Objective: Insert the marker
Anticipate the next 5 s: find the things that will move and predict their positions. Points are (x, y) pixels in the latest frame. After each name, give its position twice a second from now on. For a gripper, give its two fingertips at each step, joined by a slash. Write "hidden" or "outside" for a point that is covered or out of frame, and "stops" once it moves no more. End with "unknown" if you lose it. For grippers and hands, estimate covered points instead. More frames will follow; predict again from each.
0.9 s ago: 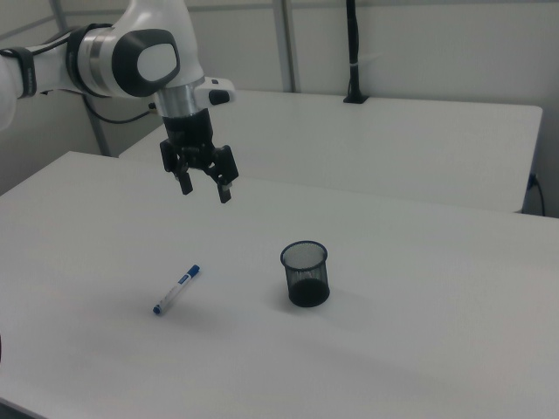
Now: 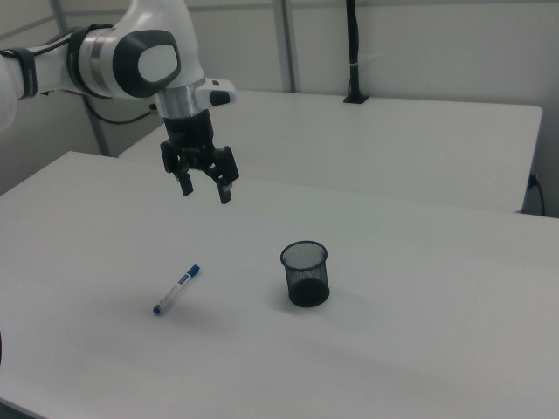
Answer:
blue and white marker: (176, 290) (176, 290) (176, 290) (176, 290) (176, 290) (176, 290) (177, 288) (179, 283) (181, 278) (211, 257) (256, 227)
gripper: (227, 201)/(192, 194) (227, 205)/(192, 197) (224, 210)/(189, 203) (221, 220)/(187, 213) (215, 243)/(185, 237) (203, 260)/(182, 256) (204, 268)/(185, 264) (198, 272)/(190, 271) (198, 271)/(192, 269) (235, 204)/(228, 203) (283, 166)/(276, 164)

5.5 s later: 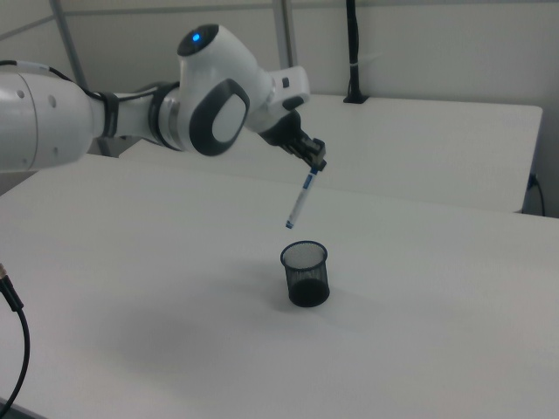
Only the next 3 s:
blue and white marker: (302, 196) (305, 225) (309, 253) (311, 265) stops
gripper: (322, 166)/(316, 164) (332, 202)/(325, 200) (331, 214)/(322, 210) (337, 214)/(310, 204) (271, 200)/(241, 190) (220, 189)/(188, 181) (227, 196)/(191, 188)

